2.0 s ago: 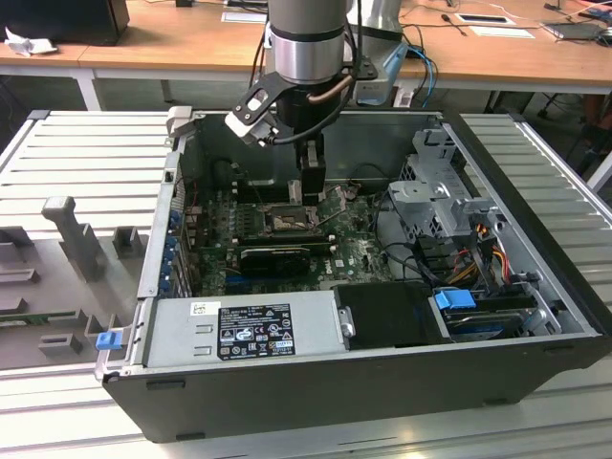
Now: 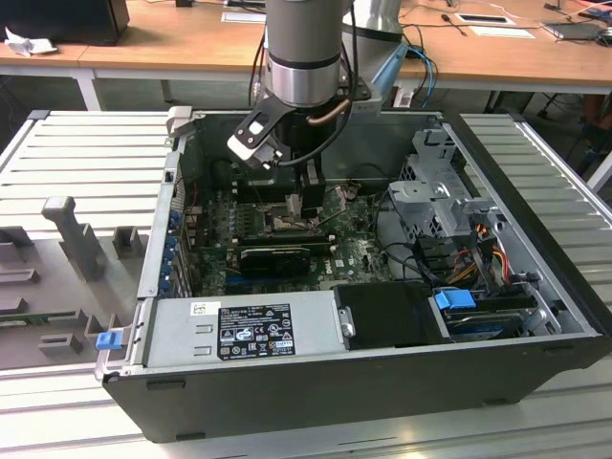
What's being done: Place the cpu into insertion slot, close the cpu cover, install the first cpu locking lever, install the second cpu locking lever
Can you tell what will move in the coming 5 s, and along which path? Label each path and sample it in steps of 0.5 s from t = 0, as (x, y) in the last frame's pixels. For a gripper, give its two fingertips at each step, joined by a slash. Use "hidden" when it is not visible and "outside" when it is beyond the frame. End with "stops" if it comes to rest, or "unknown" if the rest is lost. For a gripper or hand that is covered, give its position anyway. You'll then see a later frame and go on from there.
square silver CPU: (301, 206) (301, 206) (301, 207) (300, 208) (300, 208) (299, 206) (299, 205) (295, 205) (291, 207) stops
gripper: (308, 218)/(304, 197) (307, 218)/(303, 198) (307, 220)/(302, 199) (306, 219)/(302, 199) (306, 218)/(302, 198) (306, 219)/(302, 198) (305, 217)/(301, 197) (300, 216)/(297, 196) (296, 218)/(293, 199) stops

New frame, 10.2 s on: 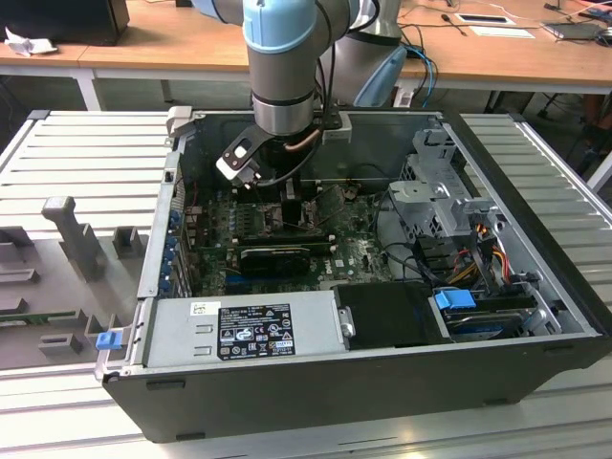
gripper: (291, 229)/(288, 204) (291, 228)/(288, 203) (291, 225)/(288, 200) (291, 223)/(288, 198) (291, 221)/(288, 197) (291, 217)/(290, 207) (290, 212)/(290, 212) (290, 211)/(290, 211) (291, 211)/(291, 211) (293, 212)/(293, 212) (297, 213)/(297, 212)

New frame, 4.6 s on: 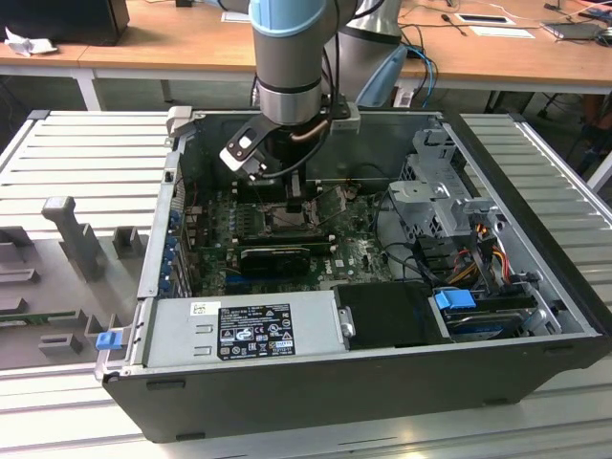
gripper: (295, 212)/(295, 212) (297, 213)/(297, 212) (297, 210)/(297, 210) (297, 207)/(297, 207) (298, 207)/(298, 207) (298, 205)/(298, 204) (299, 203)/(299, 203) (300, 201)/(300, 201) (301, 199)/(301, 199) stops

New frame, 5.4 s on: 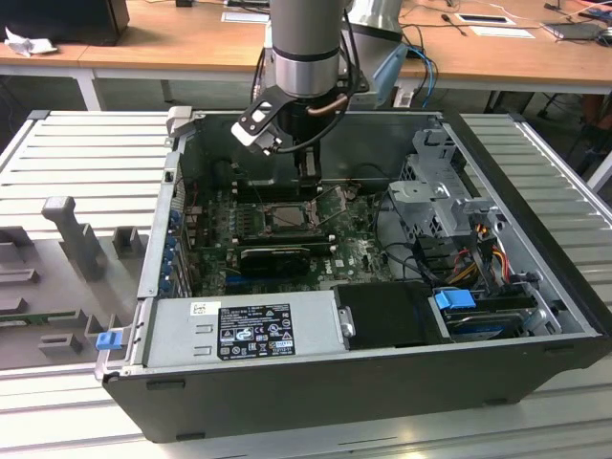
gripper: (306, 195)/(306, 195) (315, 195)/(315, 195) (325, 195)/(325, 195) (332, 194)/(332, 194) (343, 194)/(343, 194) (355, 194)/(354, 193) (357, 196)/(357, 195) (356, 200)/(356, 200) (352, 201)/(352, 200) stops

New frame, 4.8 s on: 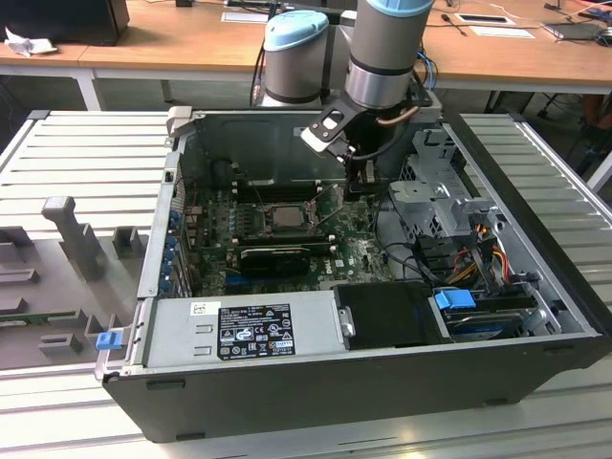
metal CPU socket cover: (327, 204) (325, 202) (323, 201) (321, 201) (320, 200) (318, 200) (317, 199) (314, 198) (304, 203) (289, 217) (289, 217)
gripper: (351, 201)/(351, 200) (348, 201)/(348, 200) (344, 201)/(344, 201) (340, 201)/(340, 201) (339, 201)/(339, 201) (336, 201)/(336, 201) (333, 201)/(333, 201) (326, 201)/(326, 201) (317, 201)/(317, 201) (310, 202)/(309, 201) (306, 203)/(306, 203)

